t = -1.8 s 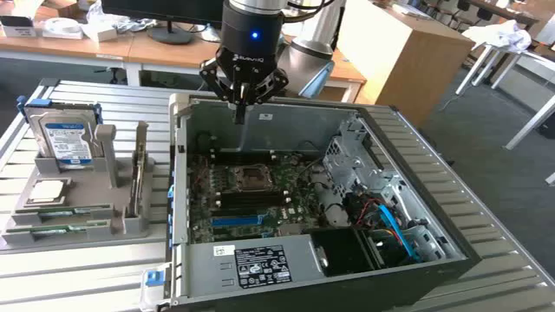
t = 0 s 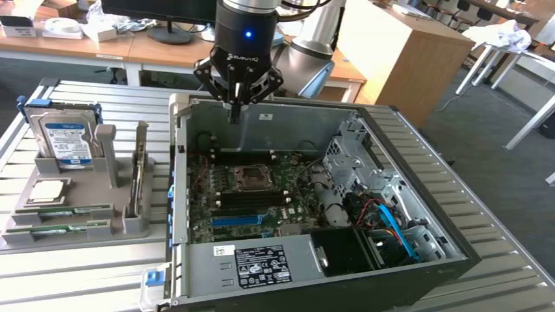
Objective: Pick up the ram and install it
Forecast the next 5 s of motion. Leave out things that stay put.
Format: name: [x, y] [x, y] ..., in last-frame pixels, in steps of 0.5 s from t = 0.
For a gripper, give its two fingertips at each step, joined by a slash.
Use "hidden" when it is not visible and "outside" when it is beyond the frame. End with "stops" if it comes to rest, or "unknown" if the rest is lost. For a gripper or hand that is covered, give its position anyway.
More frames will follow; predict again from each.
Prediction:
gripper: [234, 121]/[234, 121] [230, 120]/[230, 120] [225, 120]/[225, 120] [221, 120]/[221, 120] [216, 120]/[216, 120] [212, 120]/[211, 120] [207, 120]/[207, 120] [203, 119]/[203, 119] [198, 119]/[198, 119] [193, 119]/[192, 119] [186, 119]/[186, 119]

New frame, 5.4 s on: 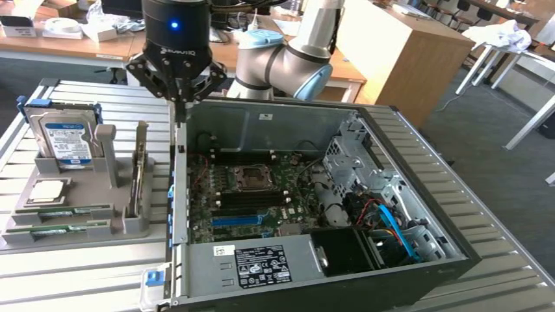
gripper: [181, 119]/[181, 119] [174, 119]/[174, 119] [168, 119]/[167, 119] [161, 119]/[161, 119] [155, 119]/[155, 119] [149, 119]/[148, 119] [142, 119]/[142, 119] [135, 120]/[135, 120] [129, 120]/[129, 120] [122, 120]/[122, 120] [115, 120]/[115, 120]

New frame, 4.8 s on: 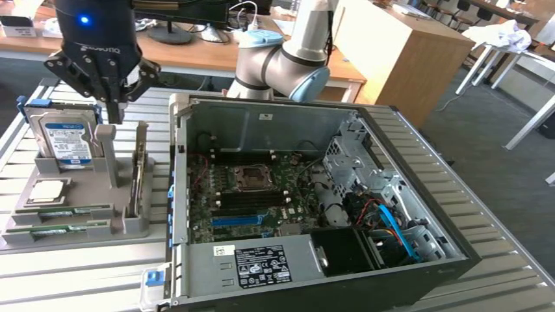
gripper: [118, 120]/[117, 120] [111, 120]/[111, 120] [103, 121]/[103, 121] [96, 121]/[96, 121] [89, 121]/[89, 121] [82, 121]/[82, 121] [76, 121]/[76, 121] [71, 122]/[70, 122] [66, 122]/[66, 122] [60, 122]/[60, 122] [58, 122]/[58, 122]

